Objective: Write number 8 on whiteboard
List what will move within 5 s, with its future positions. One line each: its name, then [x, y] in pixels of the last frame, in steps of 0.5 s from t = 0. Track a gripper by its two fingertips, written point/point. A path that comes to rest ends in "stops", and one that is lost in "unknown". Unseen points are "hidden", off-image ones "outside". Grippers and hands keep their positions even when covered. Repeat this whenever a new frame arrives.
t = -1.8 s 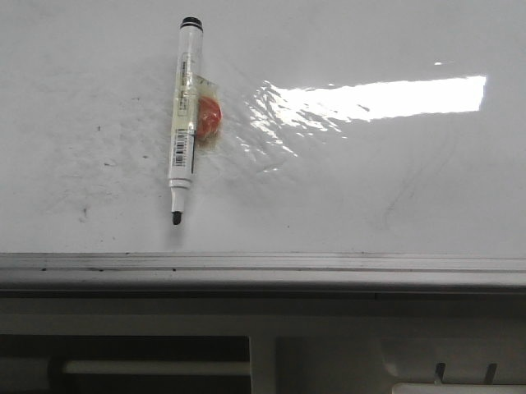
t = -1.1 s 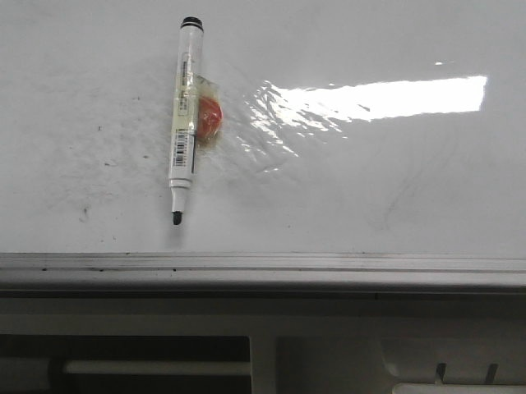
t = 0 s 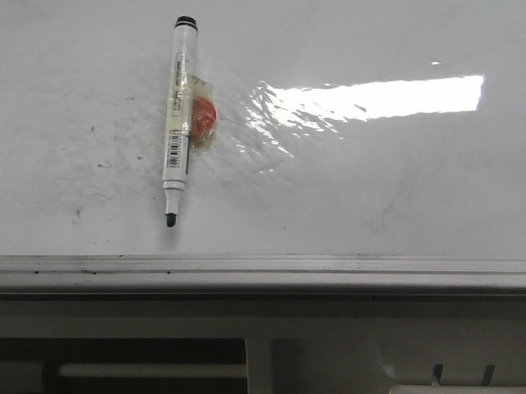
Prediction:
white marker with taped red magnet: [187, 117] [187, 117] [187, 117] [188, 117] [186, 138] [180, 216] [199, 208] [203, 196] [203, 185] [203, 178] [205, 179]
left gripper: outside outside [106, 127]/[59, 151] [196, 158]/[147, 175] [184, 206]/[153, 203] [127, 323]/[120, 271] [145, 299]/[144, 244] [153, 281]/[151, 227] [159, 267]/[155, 216] [165, 257]/[154, 204] [165, 259]/[155, 204]
right gripper: outside outside outside outside outside outside [355, 168]/[370, 90] [226, 194]/[249, 149] [172, 184]/[201, 160] [158, 191]/[185, 170] [172, 212]/[189, 183]

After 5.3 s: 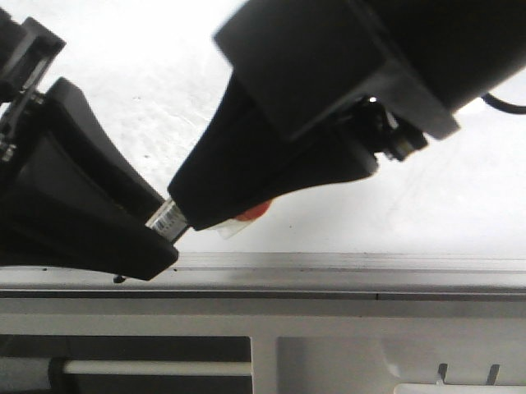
white marker with taped red magnet: [205, 182] [423, 93] [497, 14] [478, 0] [444, 8] [430, 21] [456, 35] [491, 63] [466, 72] [465, 29] [462, 5]
left gripper: [164, 266]/[159, 213] outside outside outside outside outside outside outside outside outside [8, 103]/[14, 72]
right gripper: [182, 209]/[193, 185] [411, 120]/[404, 87] outside [468, 0]/[456, 0] [449, 13]/[442, 9] [418, 36]/[417, 25] [434, 60]/[437, 44] [470, 90]/[473, 73] [445, 94]/[447, 78] [442, 53]/[445, 37] outside

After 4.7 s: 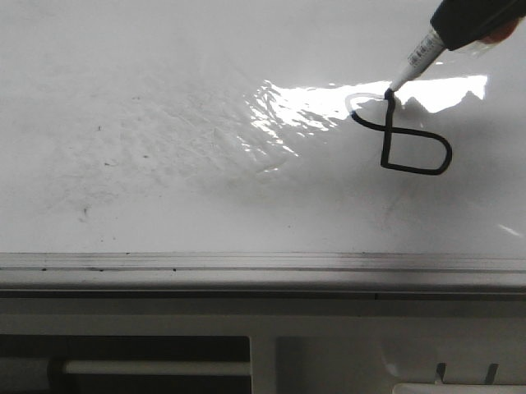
white marker with taped red magnet: [464, 12] [460, 0] [394, 70] [373, 58] [347, 104] [310, 74] [246, 76] [248, 79] [249, 78] [247, 107] [247, 108]
left gripper: outside [8, 103]/[14, 72] [290, 264]/[265, 168] [335, 223]/[311, 165] [313, 263]/[291, 210] [297, 203]/[264, 172] [237, 166]/[193, 160] [259, 155]/[219, 156] [274, 147]/[233, 154] [319, 117]/[229, 146] [104, 66]/[32, 98]
right gripper: [441, 36]/[445, 21] outside [405, 108]/[385, 43] [386, 91]/[365, 28] [381, 104]/[362, 21] outside outside outside outside outside outside

